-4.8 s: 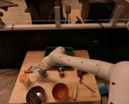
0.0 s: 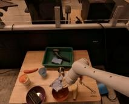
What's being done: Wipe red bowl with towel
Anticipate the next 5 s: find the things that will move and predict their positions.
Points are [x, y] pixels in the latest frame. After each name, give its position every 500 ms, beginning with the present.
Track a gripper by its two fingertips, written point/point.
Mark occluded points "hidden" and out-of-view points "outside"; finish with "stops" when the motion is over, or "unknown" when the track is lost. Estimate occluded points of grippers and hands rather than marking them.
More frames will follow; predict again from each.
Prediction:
light blue towel: [57, 84] [58, 87] [59, 93] [59, 93] [58, 92] [58, 92] [58, 94] [59, 96] [60, 94] [59, 92] [58, 94]
red bowl: [60, 92] [60, 92] [60, 92] [61, 92] [61, 93] [61, 94] stops
robot's right gripper: [63, 86]/[62, 85] [62, 88]/[62, 87] [65, 95]/[64, 94] [67, 92]/[66, 91] [66, 87]/[66, 86] [61, 87]/[60, 86] [58, 93]/[58, 92] [64, 95]/[64, 94] [67, 91]/[67, 90] [62, 88]/[62, 87] [58, 89]/[57, 88]

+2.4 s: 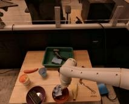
light blue towel: [58, 91] [58, 94] [58, 97] [60, 95] [59, 92] [58, 94] [58, 96] [58, 97] [60, 94] [61, 91] [59, 92]
robot's right gripper: [63, 87]/[62, 86] [58, 92]/[58, 91] [62, 95]/[62, 94] [68, 93]/[67, 92] [63, 88]/[63, 87] [59, 88]/[58, 87] [56, 95]/[56, 94] [62, 98]/[62, 97] [68, 94]/[68, 93] [66, 88]/[66, 87] [63, 88]/[62, 88]

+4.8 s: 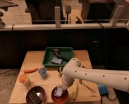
light blue towel: [59, 91] [58, 93] [58, 95] stops
robot's right gripper: [64, 87]/[63, 86] [63, 90]/[62, 89] [63, 93]/[63, 92] [64, 94]/[63, 93] stops

